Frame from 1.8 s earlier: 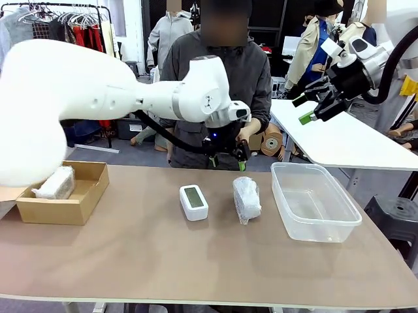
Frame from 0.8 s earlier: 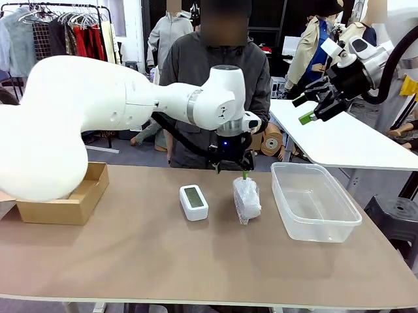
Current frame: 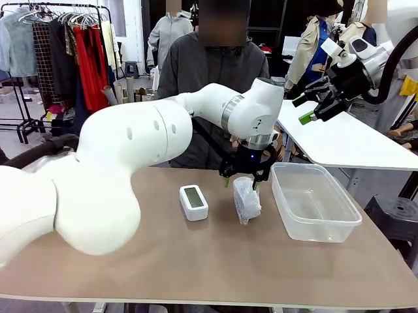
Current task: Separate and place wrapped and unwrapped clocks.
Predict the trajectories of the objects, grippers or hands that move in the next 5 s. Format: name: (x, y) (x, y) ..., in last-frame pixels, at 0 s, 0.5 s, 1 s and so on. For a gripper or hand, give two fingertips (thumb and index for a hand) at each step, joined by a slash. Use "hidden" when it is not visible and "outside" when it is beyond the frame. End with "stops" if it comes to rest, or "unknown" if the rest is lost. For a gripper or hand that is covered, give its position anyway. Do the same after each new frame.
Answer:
bubble-wrapped clock: (247, 199) (247, 199) (247, 199) (247, 199) (244, 200) (241, 201) (241, 200) (238, 187) (233, 158) (230, 139) (230, 131)
hand on the right: (231, 140)/(235, 150) (236, 150)/(238, 159) outside outside outside outside (252, 141)/(254, 149) outside outside outside outside
robot's left gripper: (255, 188)/(229, 185) (263, 181)/(238, 181) (264, 179)/(240, 181) (264, 183)/(239, 184) (257, 194)/(232, 195) (253, 199)/(228, 200) (250, 199)/(235, 200) (246, 191)/(232, 191) (240, 159)/(225, 156) (237, 125)/(222, 121) (239, 120)/(223, 116)

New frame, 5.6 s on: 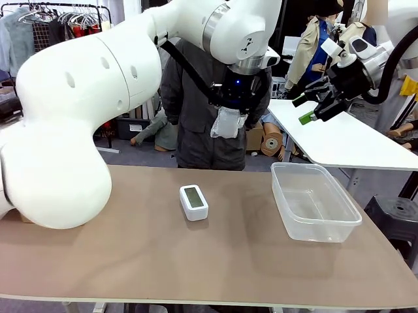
bubble-wrapped clock: (229, 121) (229, 121) (219, 107) (188, 96) (143, 108) (117, 118) (106, 120) (95, 122) (75, 146) (53, 168) (42, 171)
robot's left gripper: (238, 121)/(223, 116) (238, 121)/(223, 116) (231, 112)/(215, 106) (203, 95)/(184, 87) (153, 109)/(134, 101) (114, 120)/(92, 114) (109, 118)/(87, 112) (109, 118)/(87, 113) (90, 134)/(67, 129) (63, 165)/(40, 160) (53, 169)/(31, 166)

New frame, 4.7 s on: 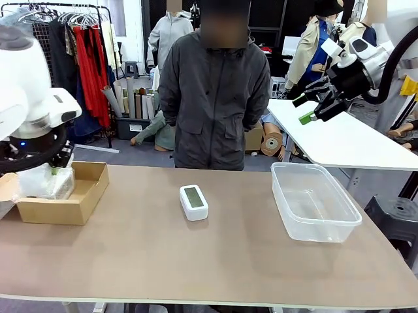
bubble-wrapped clock: (42, 175) (44, 174) (52, 174) (64, 170) (73, 174) (74, 179) (75, 185) (76, 188) stops
robot's left gripper: (53, 171)/(31, 166) (55, 171)/(32, 167) (62, 167)/(41, 165) (72, 170)/(54, 169) (82, 174)/(66, 173) (80, 181)/(64, 180) (82, 188)/(67, 188) (84, 191)/(64, 190) (85, 185)/(57, 184) (88, 175)/(58, 173) (89, 175)/(59, 173)

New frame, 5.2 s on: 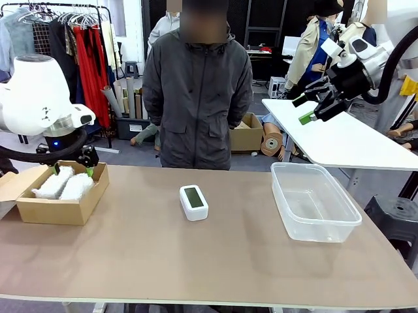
robot's left gripper: (89, 175)/(59, 173) (89, 175)/(59, 174) (96, 181)/(70, 181) (103, 158)/(86, 158) (113, 141)/(114, 138) (86, 139)/(106, 130) (90, 139)/(107, 130) (103, 134)/(112, 121) (110, 133)/(117, 118) stops

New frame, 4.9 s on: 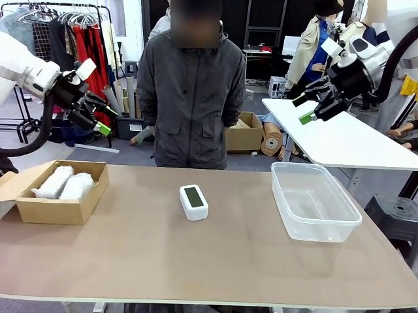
hand on the left: outside (155, 156)/(153, 160) (155, 158)/(153, 162) (154, 158)/(152, 162) (155, 159)/(153, 163) (155, 158)/(153, 162) (155, 157)/(153, 161) (155, 156)/(154, 161) (156, 155)/(155, 160) (162, 154)/(161, 159) (166, 155)/(165, 159)
hand on the right: outside (228, 165)/(230, 170) (233, 170)/(239, 173) (226, 146)/(230, 148) (207, 151)/(210, 162) (199, 156)/(201, 170) (198, 154)/(201, 168) (199, 150)/(203, 165) (201, 148)/(205, 163) (203, 145)/(207, 160) (207, 144)/(209, 159)
robot's right gripper: (295, 105)/(301, 120) (295, 105)/(301, 120) (295, 105)/(301, 120) (295, 105)/(301, 120) (295, 105)/(301, 120) (295, 105)/(301, 120) (295, 105)/(301, 120) (295, 105)/(301, 120) (276, 108)/(280, 124) (242, 128)/(236, 142) (230, 146)/(216, 159)

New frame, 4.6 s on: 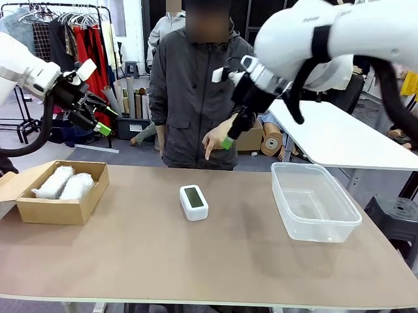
hand on the left: (163, 154)/(162, 158) (167, 155)/(165, 160) (167, 155)/(166, 160) (168, 156)/(167, 160) (170, 157)/(168, 162) stops
hand on the right: (203, 144)/(207, 160) (208, 144)/(209, 158) (210, 145)/(212, 158) (212, 140)/(214, 155) outside outside outside outside outside outside outside
robot's right gripper: (235, 133)/(227, 145) (230, 150)/(216, 164) (228, 152)/(215, 166) (225, 157)/(207, 169) (209, 169)/(184, 176) (201, 185)/(176, 189) (204, 192)/(178, 195) (208, 196)/(183, 200) (209, 202)/(184, 206) (208, 204)/(183, 208) (205, 205)/(185, 208)

